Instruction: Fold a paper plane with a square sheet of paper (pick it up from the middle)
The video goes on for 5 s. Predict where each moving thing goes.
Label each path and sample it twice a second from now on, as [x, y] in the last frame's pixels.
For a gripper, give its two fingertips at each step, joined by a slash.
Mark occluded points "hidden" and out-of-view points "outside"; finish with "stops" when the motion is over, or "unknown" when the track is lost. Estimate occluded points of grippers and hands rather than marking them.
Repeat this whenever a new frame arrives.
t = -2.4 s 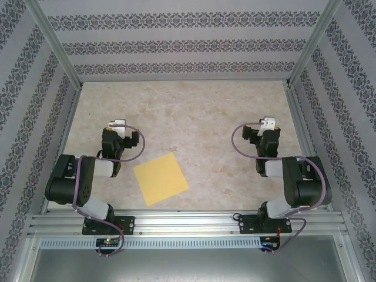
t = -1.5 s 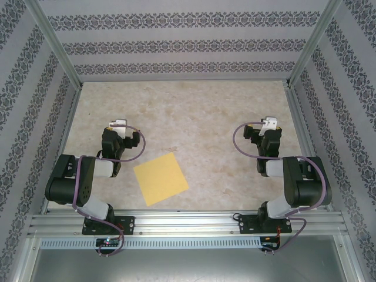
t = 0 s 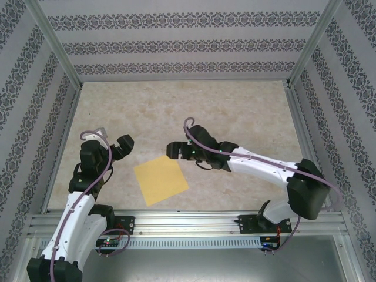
yellow paper sheet: [161, 178] [161, 178] [161, 178] [193, 155] [197, 153] [197, 154] [195, 155] stops
robot's left gripper: [114, 146]/[130, 138] [114, 152]/[130, 143] [115, 153]/[131, 145] [126, 154]/[140, 146] [145, 155]/[161, 151] [144, 147]/[161, 145] stops
robot's right gripper: [169, 150]/[186, 151] [149, 166]/[163, 165] [150, 172]/[164, 171] [182, 148]/[196, 151] [185, 141]/[202, 142] [187, 150]/[204, 149] [182, 158]/[197, 154] [180, 149]/[200, 146] [183, 153]/[202, 151] [180, 154]/[199, 153] [181, 154]/[199, 153]

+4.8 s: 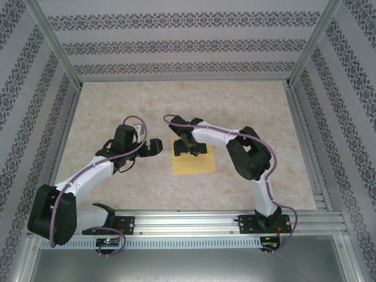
yellow paper sheet: [193, 156] [193, 156] [192, 155] [189, 154] [186, 154] [183, 153] [182, 152] [181, 151] [182, 153] stops
robot's left gripper: [143, 148]/[160, 145] [144, 147]/[161, 144] [144, 146]/[161, 144] [145, 146]/[162, 143] [151, 149]/[166, 144] [154, 149]/[169, 144] stops
robot's right gripper: [181, 154]/[199, 153] [181, 154]/[198, 153] [183, 150]/[192, 150] [175, 141]/[183, 144] [184, 150]/[194, 155] [187, 150]/[197, 155] [184, 147]/[193, 149] [182, 147]/[189, 147] [185, 148]/[194, 148] [184, 152]/[195, 151] [183, 150]/[195, 151]

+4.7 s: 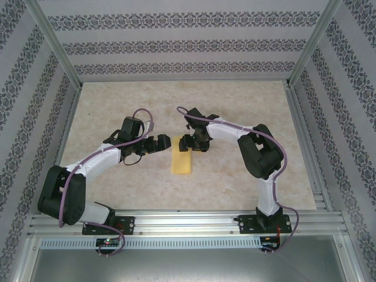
robot's left gripper: [155, 149]/[170, 144] [156, 151]/[171, 146] [156, 152]/[171, 146] [156, 152]/[171, 147] [161, 149]/[165, 148] [163, 150]/[164, 149] [163, 150]/[164, 150] [165, 151]/[166, 150] [169, 151]/[169, 151] [175, 153]/[175, 153] [175, 155]/[176, 155]

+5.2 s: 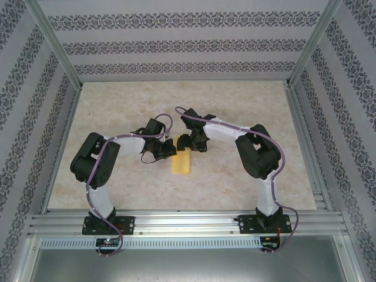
robot's right gripper: [182, 150]/[196, 151] [187, 134]/[191, 136] [183, 150]/[185, 151] [186, 157]/[188, 158] [186, 155]/[188, 156] [186, 161]/[188, 162] [184, 161]/[186, 162] [184, 167]/[187, 168] [184, 171]/[186, 172] [186, 172]/[189, 174] [185, 149]/[187, 150]

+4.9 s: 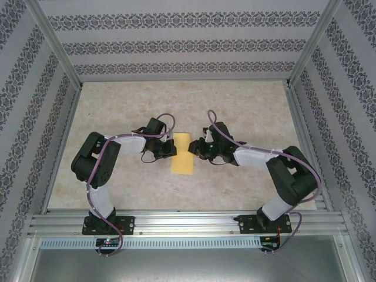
robot's right gripper: [187, 151]/[190, 153] [186, 153]/[189, 154] [184, 146]/[187, 147] [187, 148]/[190, 150] [187, 145]/[190, 147] [186, 138]/[189, 140] [187, 141]/[190, 143] [186, 136]/[189, 137] stops

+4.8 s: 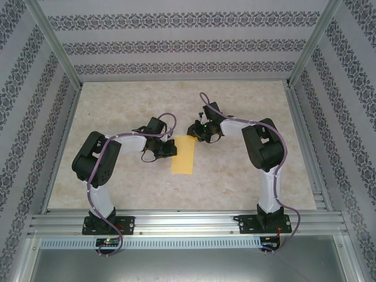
robot's left gripper: [176, 155]/[176, 155] [176, 155]/[176, 155] [176, 155]/[176, 155] [176, 155]/[176, 155] [176, 155]/[176, 155] [176, 155]/[176, 155] [165, 143]/[173, 140] [156, 150]/[164, 146] [161, 152]/[169, 146] [161, 152]/[169, 147] [162, 155]/[170, 150]
robot's right gripper: [188, 135]/[190, 137] [188, 136]/[191, 138] [190, 130]/[193, 132] [185, 157]/[189, 159] [184, 166]/[188, 168] [183, 171]/[187, 173] [201, 142]/[210, 146] [190, 149]/[200, 153] [182, 151]/[191, 154] stops

